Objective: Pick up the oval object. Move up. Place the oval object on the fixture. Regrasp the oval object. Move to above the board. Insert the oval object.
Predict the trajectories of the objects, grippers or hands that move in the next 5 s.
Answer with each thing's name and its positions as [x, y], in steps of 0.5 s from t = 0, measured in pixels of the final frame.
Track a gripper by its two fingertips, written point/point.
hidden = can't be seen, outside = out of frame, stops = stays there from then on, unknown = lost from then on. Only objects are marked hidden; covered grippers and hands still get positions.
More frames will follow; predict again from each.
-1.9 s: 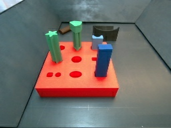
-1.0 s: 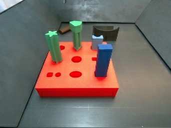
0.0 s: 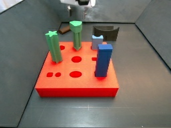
brown oval peg: [67, 29] [67, 29] [67, 29] [67, 29] [68, 30] [68, 25] [68, 19] [65, 11] [62, 3] [72, 1] [86, 3]
gripper: [84, 19]/[72, 17] [80, 25]/[70, 22] [80, 29]/[70, 26] [77, 28]/[73, 27] [77, 29]/[72, 27] [77, 26]/[72, 24] [77, 19]/[72, 18] [77, 11]/[72, 10] outside outside [93, 1]/[85, 1]

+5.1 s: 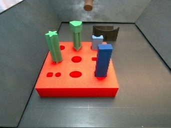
brown oval peg: [89, 3] [97, 5] [102, 2] [106, 2] [106, 11] [106, 19] [107, 26] [107, 28] stops
gripper: [94, 1]/[86, 1] [102, 2]/[94, 3] [107, 1]/[100, 2] [111, 2]/[103, 2] [110, 11]/[102, 11] [109, 25]/[102, 24] [109, 32]/[102, 32] [114, 28]/[99, 28] [117, 16]/[100, 16] [112, 14]/[96, 14] [102, 14]/[85, 13]

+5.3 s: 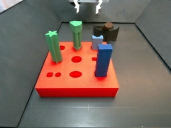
red board with holes: [77, 68] [77, 68] [77, 68] [77, 68] [77, 68] [78, 67] [80, 66] [81, 65] [82, 64] [83, 63] [83, 61]
green star peg: [54, 47] [54, 47] [54, 47] [54, 47] [54, 47] [56, 46] [57, 45] [59, 44] [61, 42] [62, 40] [64, 39]
green three-prong peg: [76, 35] [76, 35] [76, 35] [76, 35] [76, 35] [78, 34] [80, 34] [83, 33] [84, 32] [86, 31] [87, 30]
light blue arch peg: [97, 42] [97, 42] [97, 42] [97, 42] [97, 42] [98, 42] [99, 41] [100, 41] [102, 40] [103, 39] [104, 39]
dark blue rectangular peg: [103, 61] [103, 61] [103, 61] [103, 61] [103, 61] [104, 60] [105, 59] [106, 57] [106, 56] [106, 55] [106, 54]
gripper: [96, 16]/[79, 15] [92, 25]/[76, 22] [90, 30]/[77, 23] [88, 31]/[81, 21] [87, 32]/[84, 19] [86, 32]/[86, 17] [92, 32]/[92, 17] [97, 32]/[97, 17] [102, 32]/[102, 17] [106, 32]/[106, 17] [110, 26]/[110, 17]

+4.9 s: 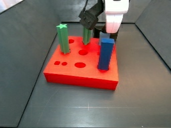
brown oval peg: [107, 28] [104, 20] [103, 10] [101, 2] [91, 1] [73, 1] [66, 2] [65, 4] [67, 6] [69, 8] [70, 9]
gripper: [109, 32]/[108, 17] [109, 18]/[108, 11] [108, 6]/outside outside outside outside outside outside outside outside outside

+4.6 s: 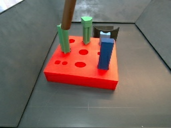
brown oval peg: [69, 8] [71, 10] [74, 10] [77, 11] [80, 16] [85, 24] [85, 32] [82, 37] [83, 40] [83, 41] [82, 42]
gripper: outside outside outside outside outside outside [90, 7]/[92, 7] [87, 16]/[90, 15] [87, 20]/[90, 18] [86, 20]/[89, 19] [83, 21]/[87, 19]

